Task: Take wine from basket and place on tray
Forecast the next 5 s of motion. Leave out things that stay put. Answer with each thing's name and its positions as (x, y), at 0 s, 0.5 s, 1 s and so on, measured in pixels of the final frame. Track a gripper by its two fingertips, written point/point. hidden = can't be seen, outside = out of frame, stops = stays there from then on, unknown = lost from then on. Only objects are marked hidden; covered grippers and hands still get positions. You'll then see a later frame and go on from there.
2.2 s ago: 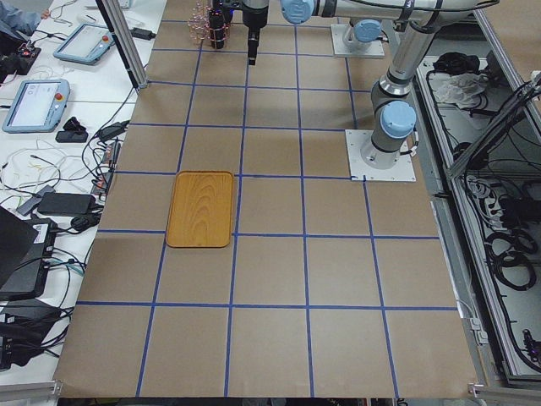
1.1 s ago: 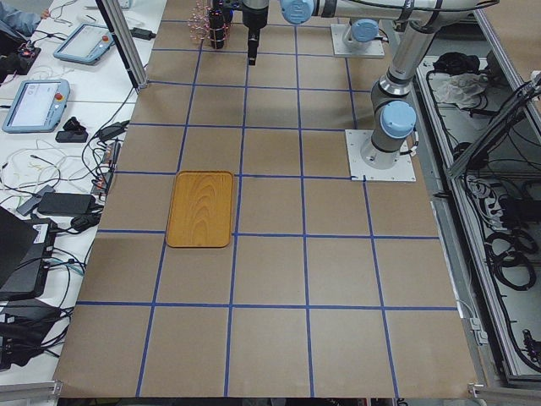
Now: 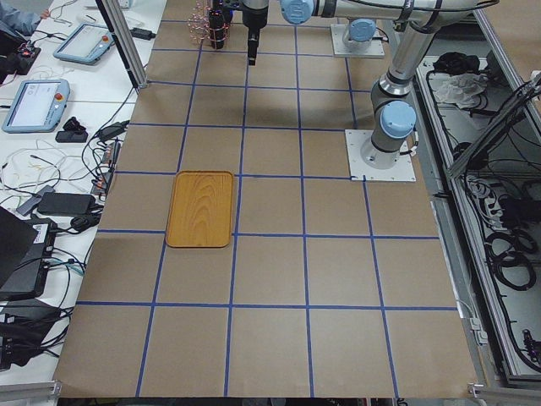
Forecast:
dark wine bottle: (223, 17) (223, 17) (223, 17) (223, 17) (223, 17) (223, 17) hidden hidden hidden (250, 21) (254, 40)
robot's right gripper: outside outside outside outside outside outside outside outside outside outside (252, 26)/(252, 21)

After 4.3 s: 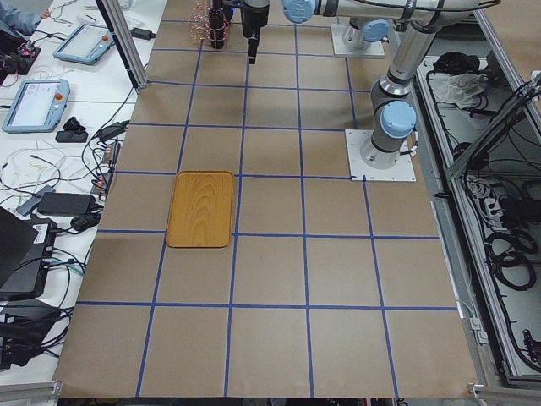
dark wine bottle: (249, 15) (252, 34) (256, 53) (260, 71) stops
robot's right gripper: outside (250, 16)/(251, 12) (256, 41)/(256, 36) (260, 50)/(261, 45) (261, 50)/(261, 45) (261, 49)/(262, 44) (262, 49)/(262, 45) (262, 50)/(263, 46) (262, 50)/(263, 45) (262, 41)/(264, 28) (254, 21)/(255, 9)

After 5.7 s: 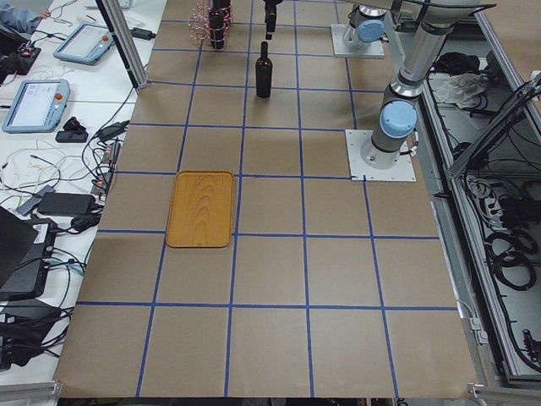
dark wine bottle: (264, 74) (264, 74) (264, 74) (263, 73) (260, 71) (256, 69) (246, 77) (235, 100) (226, 130) (216, 160) (201, 175)
robot's left gripper: (268, 40)/(267, 25) (269, 48)/(266, 34) (267, 59)/(265, 45) (268, 60)/(266, 52) (266, 55)/(265, 50) (264, 53)/(263, 47) (250, 61)/(250, 55) (237, 86)/(238, 79) (233, 127)/(233, 118) (216, 147)/(217, 139) (202, 161)/(204, 153)

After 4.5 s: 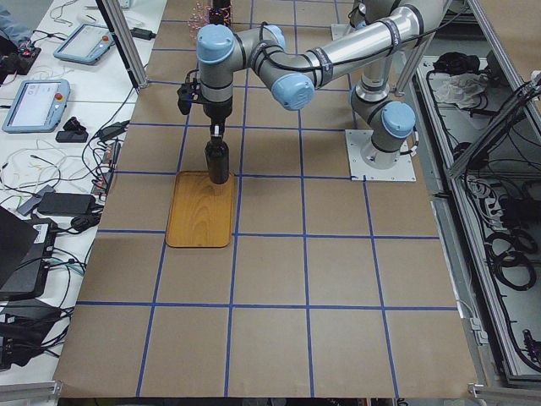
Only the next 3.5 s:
dark wine bottle: (217, 159) (201, 174) (200, 181) (201, 187) (201, 192) stops
robot's left gripper: (217, 147)/(218, 138) (203, 161)/(204, 153) (195, 171)/(197, 163) (199, 178)/(200, 169) (202, 179)/(203, 171) (202, 187)/(204, 168) (205, 162)/(208, 142) (215, 95)/(216, 78)

